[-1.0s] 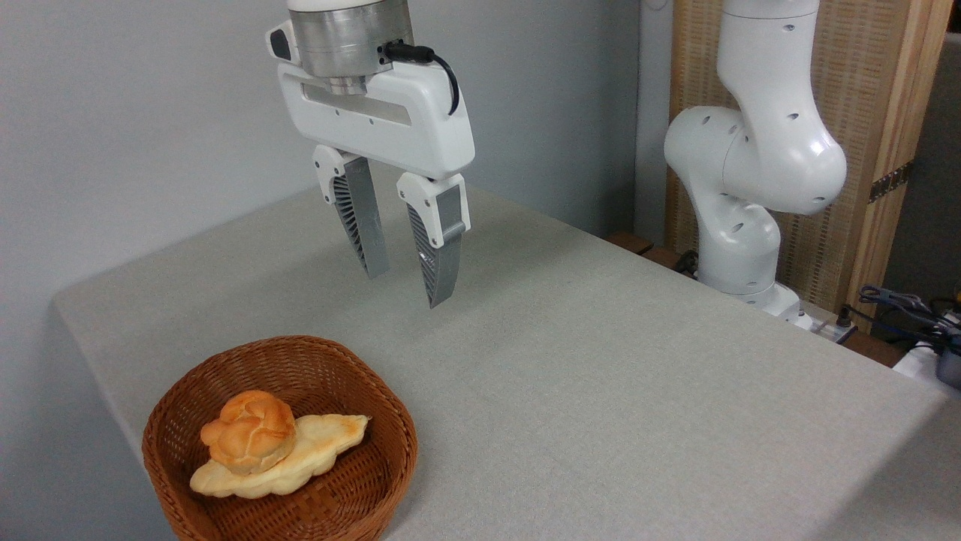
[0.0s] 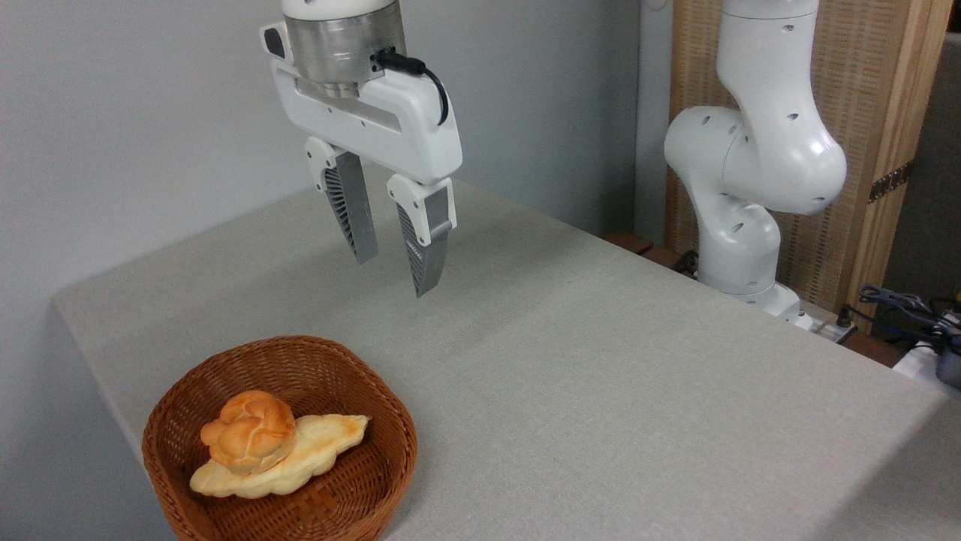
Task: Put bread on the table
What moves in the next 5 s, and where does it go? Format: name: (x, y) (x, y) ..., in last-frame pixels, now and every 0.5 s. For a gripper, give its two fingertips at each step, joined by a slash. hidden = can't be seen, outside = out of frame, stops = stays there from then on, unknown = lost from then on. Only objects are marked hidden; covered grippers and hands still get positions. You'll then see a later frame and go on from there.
round orange bread roll: (249, 431) (249, 431) (249, 431) (249, 431) (248, 434) (249, 442) (253, 442) (273, 432) (353, 384) (433, 336) (458, 328)
white gripper with gray fingers: (368, 260)/(426, 293) (363, 266)/(423, 299) (276, 320)/(321, 370) (230, 374)/(260, 427) (228, 395)/(252, 449) (242, 416)/(258, 470) (247, 416)/(261, 460) (266, 407)/(279, 442) (342, 361)/(359, 391) (419, 314)/(439, 341) (434, 305)/(456, 332)

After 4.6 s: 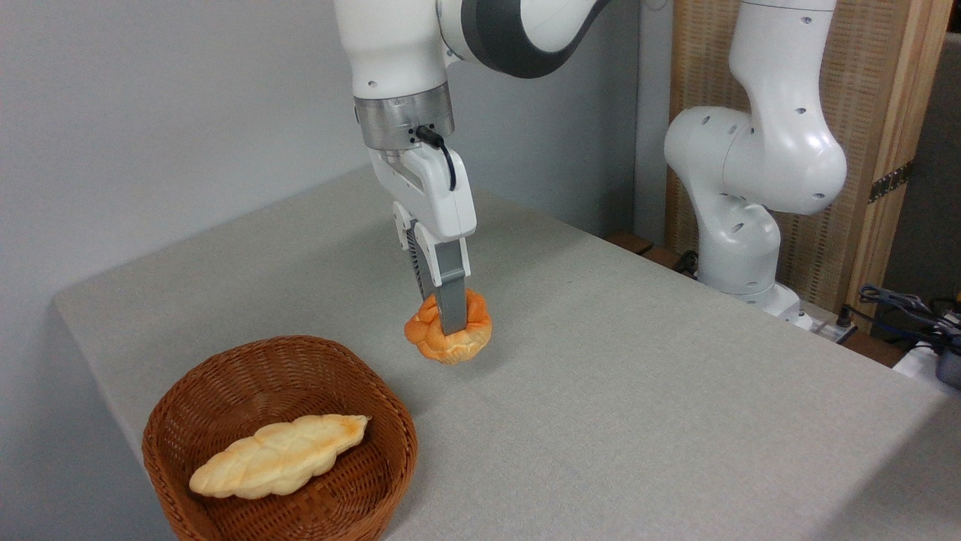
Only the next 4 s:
round orange bread roll: (449, 326) (460, 329) (472, 331) (483, 334) stops
white gripper with gray fingers: (434, 305)/(455, 331) (434, 305)/(456, 332) (435, 305)/(458, 334) (435, 305)/(459, 335) (387, 269)/(428, 302) (371, 269)/(416, 301) (355, 269)/(405, 299) (360, 272)/(413, 303) (368, 275)/(423, 307)

